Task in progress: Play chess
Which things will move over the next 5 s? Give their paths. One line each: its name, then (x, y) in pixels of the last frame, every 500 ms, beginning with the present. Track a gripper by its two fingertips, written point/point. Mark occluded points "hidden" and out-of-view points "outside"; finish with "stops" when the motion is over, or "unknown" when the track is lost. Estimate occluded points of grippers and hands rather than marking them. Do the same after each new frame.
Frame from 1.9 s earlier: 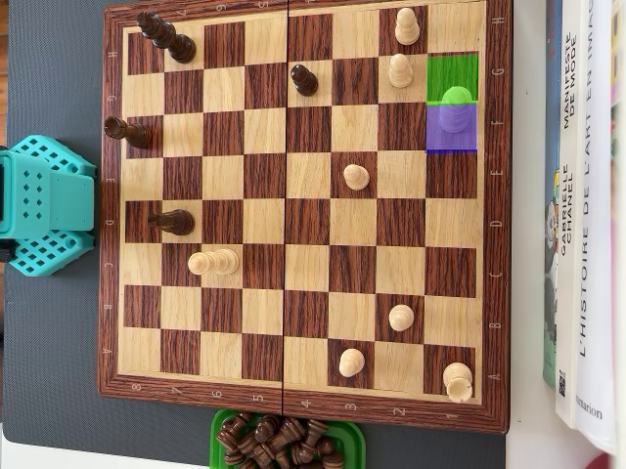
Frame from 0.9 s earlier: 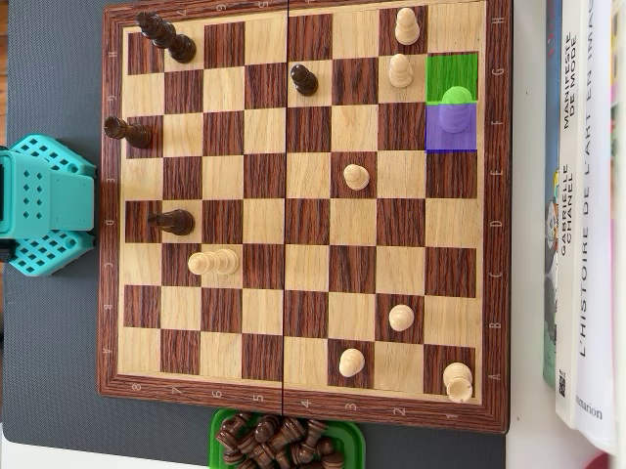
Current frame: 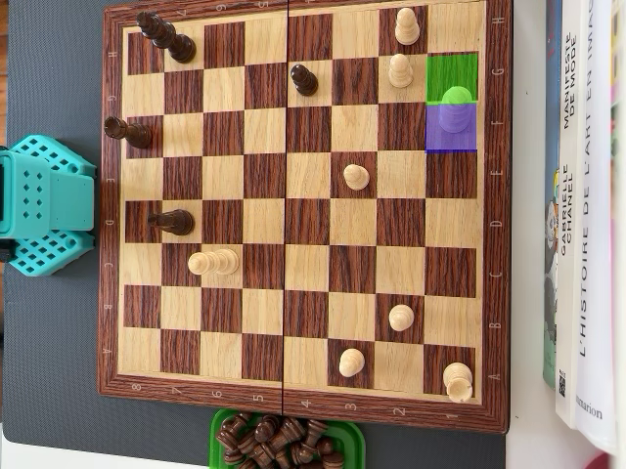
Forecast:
gripper: outside outside outside outside outside (164, 85)/(165, 126) (242, 127)/(243, 161) (321, 115)/(321, 147) (391, 94)/(388, 125) (443, 54)/(441, 86) (479, 63)/(476, 92)

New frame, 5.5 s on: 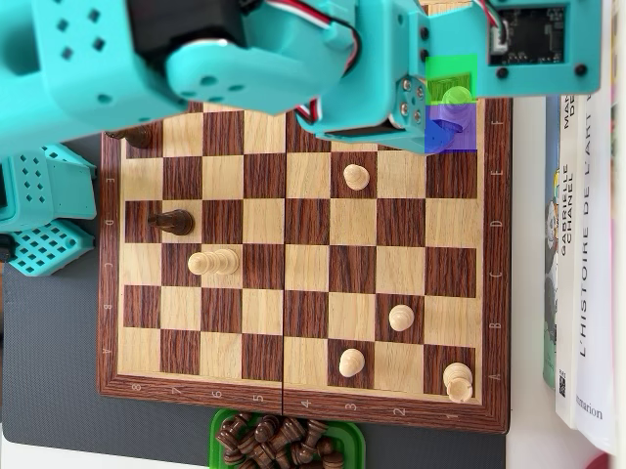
white chess king: (456, 110) (456, 111) (457, 111) (458, 111) (453, 89) (449, 67) (453, 47) (464, 47) (464, 52) (463, 58) (463, 62)
gripper: (474, 81)/(471, 108) (482, 85)/(479, 111) (481, 85)/(480, 96) (483, 95)/(482, 105) (494, 65)/(493, 76) (469, 17)/(468, 28) (477, 14)/(477, 25) (491, 13)/(491, 24) (487, 27)/(487, 37) (487, 28)/(487, 45) (489, 28)/(488, 52)

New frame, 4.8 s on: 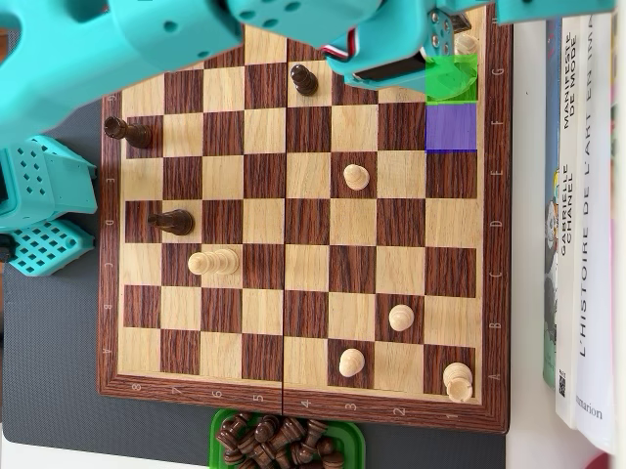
gripper: (487, 28)/(486, 52) (492, 21)/(491, 46) (482, 7)/(481, 35) (409, 31)/(407, 64) (251, 163)/(247, 191) (208, 208)/(205, 234) (206, 193)/(206, 226) (22, 114)/(23, 165) outside outside outside

